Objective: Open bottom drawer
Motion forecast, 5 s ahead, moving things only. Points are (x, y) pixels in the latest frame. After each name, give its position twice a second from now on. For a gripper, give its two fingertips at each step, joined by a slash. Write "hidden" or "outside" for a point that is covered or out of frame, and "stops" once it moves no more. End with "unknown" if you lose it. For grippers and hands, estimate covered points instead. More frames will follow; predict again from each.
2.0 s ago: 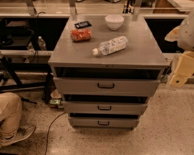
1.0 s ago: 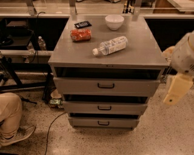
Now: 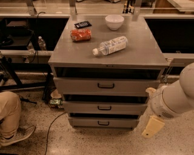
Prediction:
robot gripper with yellow fingers: (146, 91)/(144, 136) (145, 94)/(142, 140) (139, 112)/(135, 149) (132, 127)/(127, 154) (126, 128)/(120, 154) (127, 128)/(122, 154) (129, 129)/(126, 154) (129, 128)/(127, 154) (128, 126)/(125, 153) (126, 125)/(124, 151) (125, 122)/(123, 147)

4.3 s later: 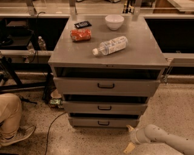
grey drawer with black handle: (104, 120) (104, 120) (104, 120) (104, 120) (104, 120) (104, 120) (103, 121) (103, 123) (103, 124) (103, 124) (103, 125)
robot gripper with yellow fingers: (127, 126)/(124, 152) (125, 123)/(123, 149) (124, 120)/(122, 145) (122, 117)/(120, 141) (120, 114)/(118, 138) (119, 116)/(116, 134) (119, 118)/(117, 132) (119, 122)/(118, 130) (119, 124)/(119, 130) (120, 125)/(120, 132) (121, 127)/(120, 133)

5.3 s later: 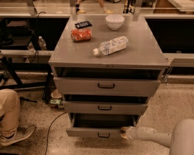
grey drawer with black handle: (103, 126) (103, 127) (103, 128) (103, 130) (103, 131) stops
robot gripper with yellow fingers: (121, 128)/(121, 135) (122, 130)/(121, 137) (122, 132)/(121, 139) (122, 135)/(121, 142) (122, 138)/(121, 145) (122, 140)/(121, 147) (122, 140)/(121, 147) (122, 140)/(120, 148) (123, 138)/(121, 152) (124, 135)/(123, 154) (127, 130)/(124, 154)

